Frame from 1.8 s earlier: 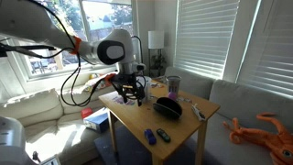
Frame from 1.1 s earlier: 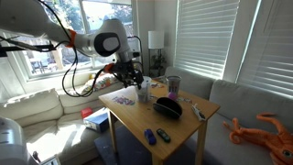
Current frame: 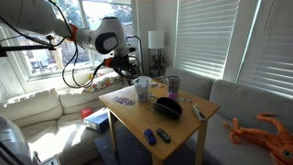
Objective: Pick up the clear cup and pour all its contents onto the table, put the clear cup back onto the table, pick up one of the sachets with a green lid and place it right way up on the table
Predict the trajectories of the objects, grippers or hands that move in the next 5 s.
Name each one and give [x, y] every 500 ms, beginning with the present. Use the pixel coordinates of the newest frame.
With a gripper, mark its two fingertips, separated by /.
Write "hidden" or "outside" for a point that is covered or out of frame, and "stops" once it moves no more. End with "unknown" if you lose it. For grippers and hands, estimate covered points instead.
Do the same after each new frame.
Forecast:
clear plastic cup: [142, 89] [141, 90] [141, 90] [141, 90] [141, 90] [141, 89] [140, 89] [135, 88] [127, 89] [124, 88] [123, 85]
purple sachet with green lid: [142, 91] [141, 92] [141, 92] [141, 92] [141, 92] [141, 92] [140, 91] [134, 90] [126, 91] hidden hidden
pale sachet with green lid: [144, 90] [142, 91] [142, 91] [142, 91] [142, 91] [142, 90] [141, 90] [135, 89] [128, 90] hidden hidden
gripper: [134, 79]/[123, 78] [133, 79]/[126, 78] [136, 80]/[124, 78] [137, 79]/[125, 78] [136, 79]/[125, 77] [134, 80]/[127, 79] [133, 80]/[132, 80] [133, 76]/[133, 76] [129, 78]/[128, 78] stops

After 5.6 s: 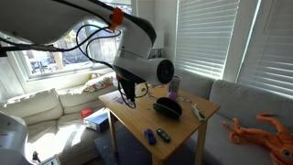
clear plastic cup: [121, 81] [125, 71] [128, 66] hidden hidden hidden hidden hidden [113, 65] [117, 76] [125, 80]
black glasses case: [168, 108] [168, 108] [170, 108] [175, 108] [175, 108] [177, 108] stops
gripper: [130, 74]/[129, 73] [132, 68]/[132, 67] [136, 60]/[136, 60] [136, 60]/[136, 59] [135, 54]/[136, 53] [134, 54]/[134, 53] [128, 50]/[128, 49] [117, 46]/[117, 45] [115, 56]/[115, 55] [116, 66]/[115, 65] [120, 75]/[119, 74]

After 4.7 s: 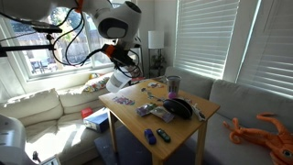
clear plastic cup: [119, 80] [128, 80] [137, 79] [143, 79] [140, 81] [138, 82] stops
gripper: [116, 69]/[116, 69] [122, 76]/[122, 76] [132, 73]/[132, 73] [134, 72]/[134, 72] [129, 75]/[129, 75] [133, 73]/[126, 75] [145, 65]/[132, 67] [151, 65]/[137, 67] [149, 80]/[134, 80] [148, 92]/[133, 92] [151, 99]/[137, 99]

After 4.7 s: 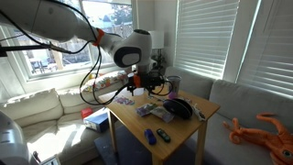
purple sachet with green lid: [146, 110] [146, 110] [146, 110] [146, 110] [146, 110] [146, 110] [144, 109] [142, 108] [139, 106] [137, 102] [139, 102]
gripper: [148, 95]/[134, 95] [154, 99]/[139, 100] [156, 100]/[142, 101] [153, 102]/[145, 102] [156, 100]/[146, 101] [156, 101]/[147, 103] [154, 103]/[148, 104] [151, 104]/[150, 104] [147, 101]/[145, 101] [145, 96]/[143, 96] [145, 82]/[143, 83]

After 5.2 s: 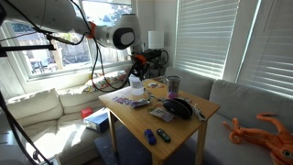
purple sachet with green lid: [140, 103] [140, 103] [140, 103] [140, 103] [140, 103] [140, 103] [140, 103] [139, 102] [138, 101] [140, 97] [141, 94]
gripper: [143, 80]/[142, 81] [147, 84]/[139, 86] [151, 86]/[138, 88] [152, 98]/[138, 96] [149, 103]/[137, 97] [150, 104]/[140, 96] [150, 106]/[144, 100] [148, 102]/[146, 100] [147, 100]/[147, 100] [150, 92]/[149, 91] [146, 85]/[146, 85]

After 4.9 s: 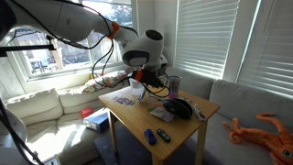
purple sachet with green lid: [142, 94] [138, 95] [137, 95] [136, 95] [136, 96] stops
gripper: [147, 86]/[147, 86] [141, 86]/[141, 86] [135, 87]/[135, 87] [135, 87]/[135, 87] [136, 88]/[136, 88] [134, 90]/[134, 90] [136, 91]/[136, 91] [140, 94]/[132, 94] [144, 90]/[130, 91] [146, 77]/[130, 78] [154, 64]/[138, 63]

